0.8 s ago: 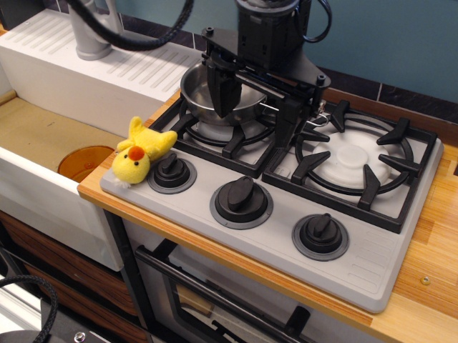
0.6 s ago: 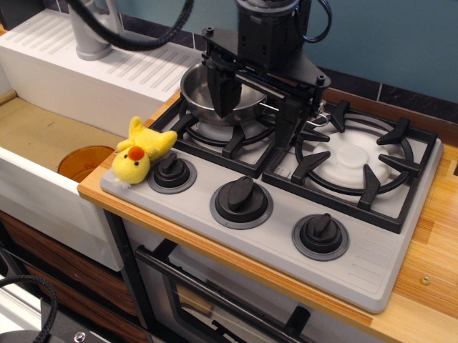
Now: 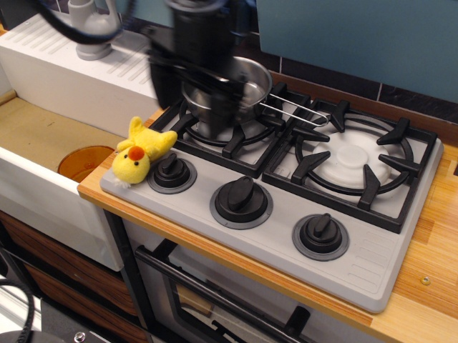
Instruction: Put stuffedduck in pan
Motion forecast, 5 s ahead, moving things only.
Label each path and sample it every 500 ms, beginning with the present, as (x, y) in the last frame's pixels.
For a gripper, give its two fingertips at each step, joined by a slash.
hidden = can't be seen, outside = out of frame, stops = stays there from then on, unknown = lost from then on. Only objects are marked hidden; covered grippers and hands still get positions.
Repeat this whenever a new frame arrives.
yellow stuffed duck: (142, 152) (141, 151) (140, 150) (138, 150) (138, 152) (146, 114) (173, 61) (198, 59) (209, 80) (213, 88) (213, 88)
black robot gripper: (165, 107)/(217, 136) (136, 110)/(178, 141) (121, 130)/(160, 159) (106, 150)/(141, 177) (109, 161)/(135, 181) (119, 123)/(141, 141) (145, 69)/(168, 85) (172, 52)/(200, 71) (185, 45)/(223, 70) (205, 33)/(249, 61) (224, 31)/(270, 61)

